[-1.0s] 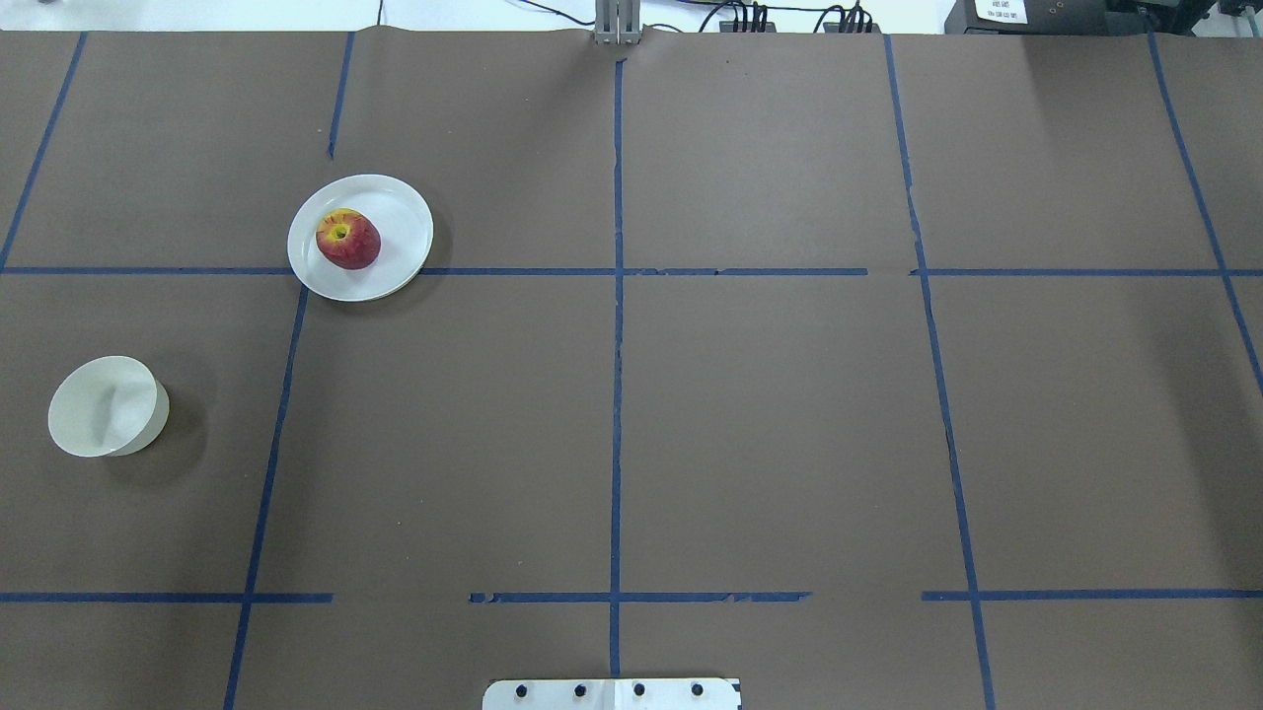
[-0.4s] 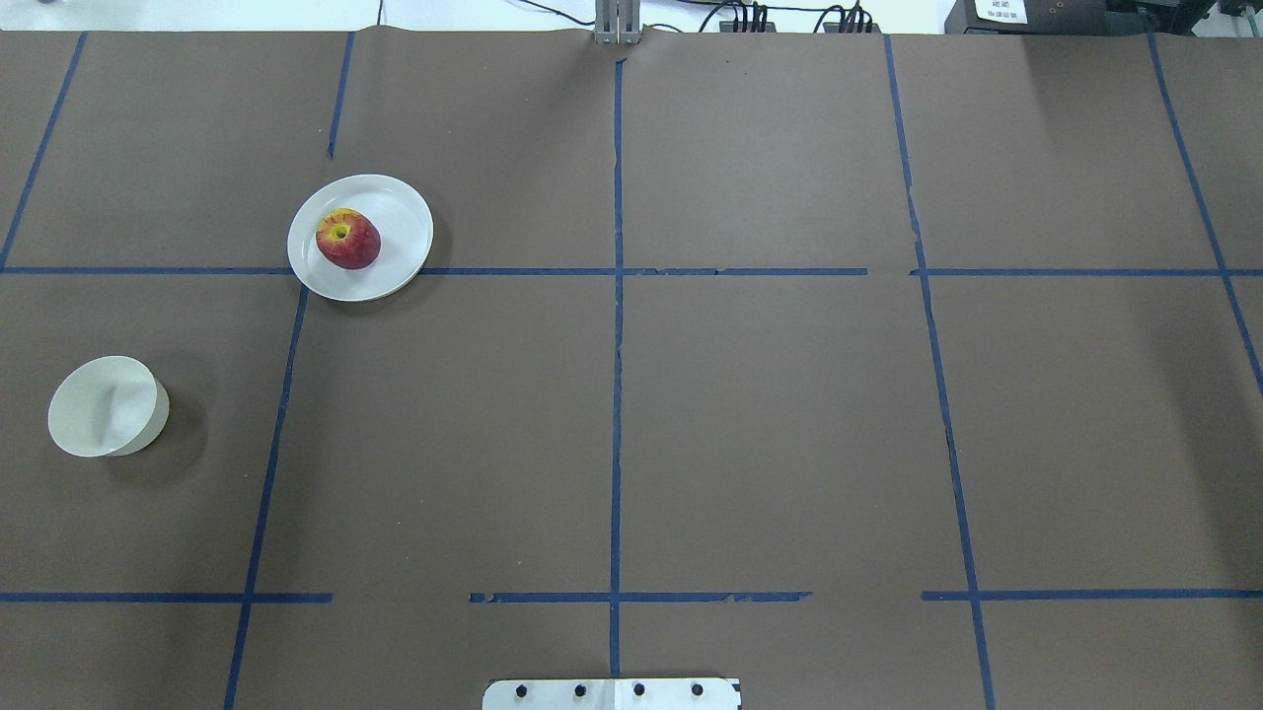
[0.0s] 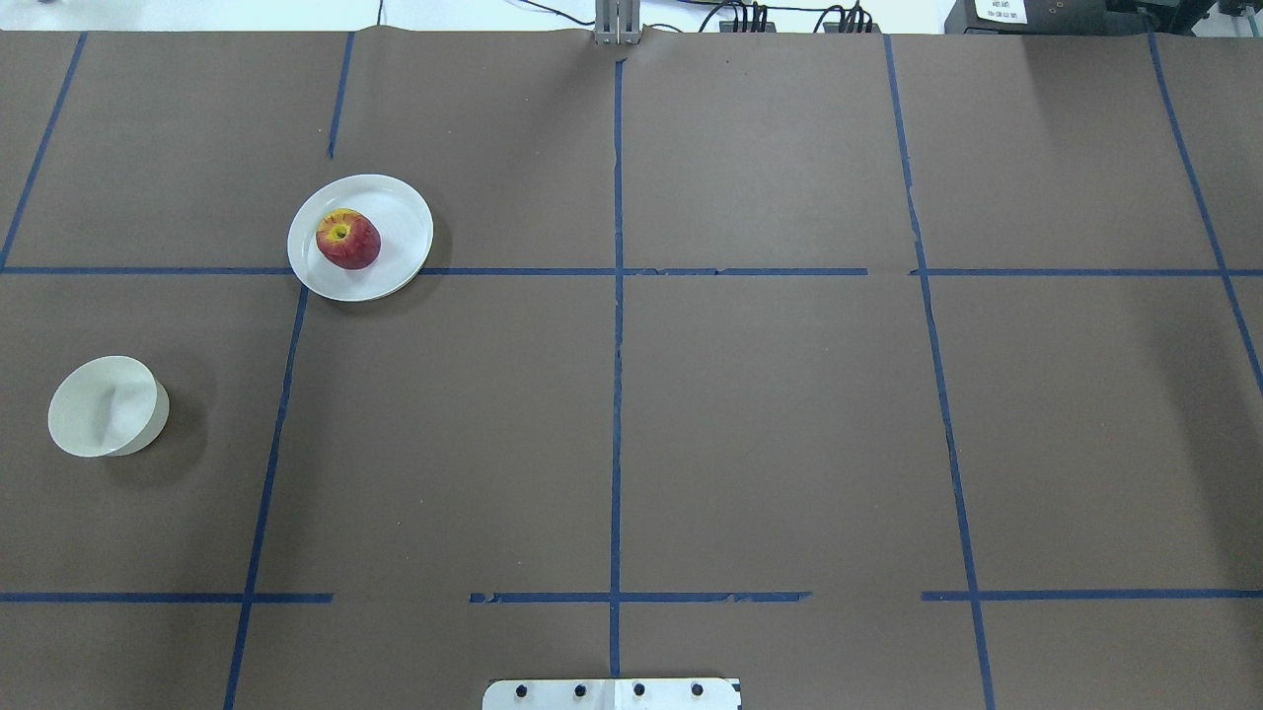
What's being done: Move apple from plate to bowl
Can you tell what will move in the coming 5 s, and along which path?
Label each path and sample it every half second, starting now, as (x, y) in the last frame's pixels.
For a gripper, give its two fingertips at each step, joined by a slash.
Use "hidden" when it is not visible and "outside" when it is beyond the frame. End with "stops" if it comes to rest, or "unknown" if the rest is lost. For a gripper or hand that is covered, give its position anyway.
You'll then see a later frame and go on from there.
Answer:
red apple: (347, 239) (347, 239) (347, 239) (347, 239) (347, 239) (347, 239) (349, 241) (347, 239) (282, 203) (162, 239) (7, 327)
robot's left gripper: outside outside (36, 170)/(114, 170) (223, 183)/(297, 175) (287, 212)/(355, 201) (312, 238)/(379, 228) (318, 247)/(383, 238) (330, 243)/(379, 236) (283, 206)/(335, 196) (127, 211)/(192, 209) outside/(35, 319)

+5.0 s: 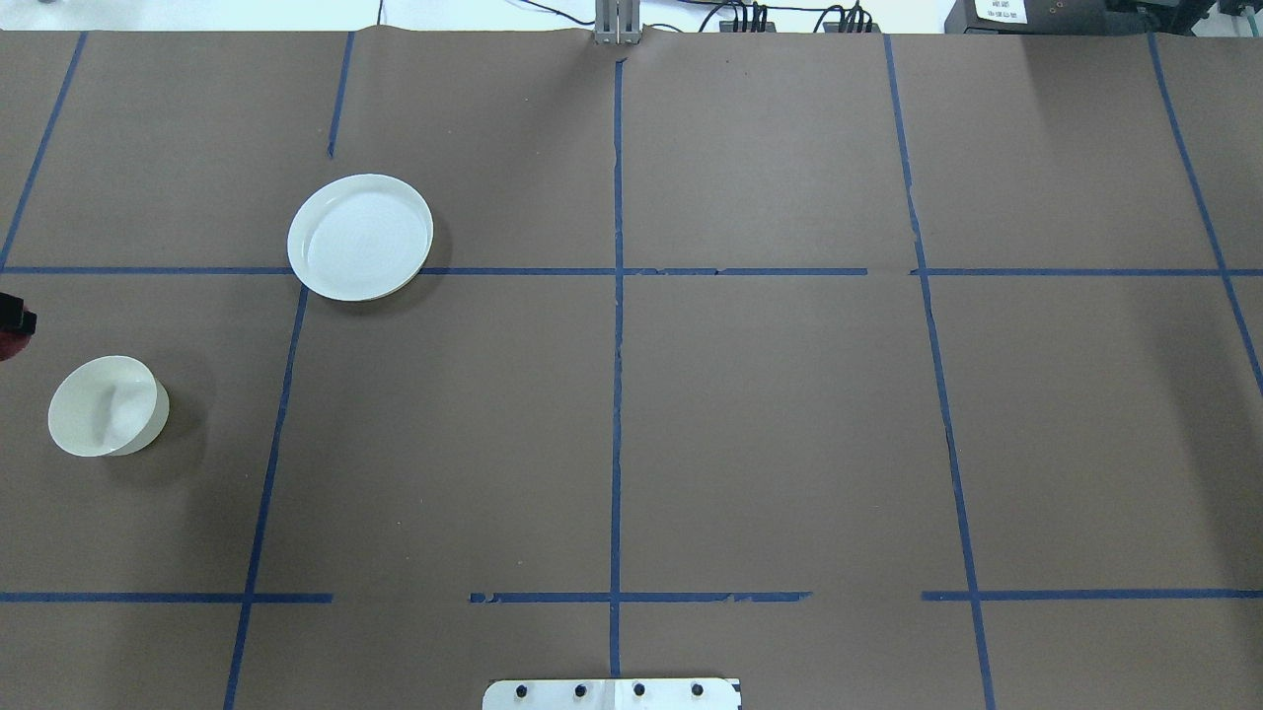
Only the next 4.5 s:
red apple: (0, 331) (30, 374) (86, 397) (103, 413) (111, 422) stops
robot's left gripper: outside/(32, 322) (12, 372)/(72, 363) (68, 399)/(126, 389) (83, 408)/(141, 399) (74, 407)/(149, 395) (39, 382)/(114, 376) outside outside outside outside

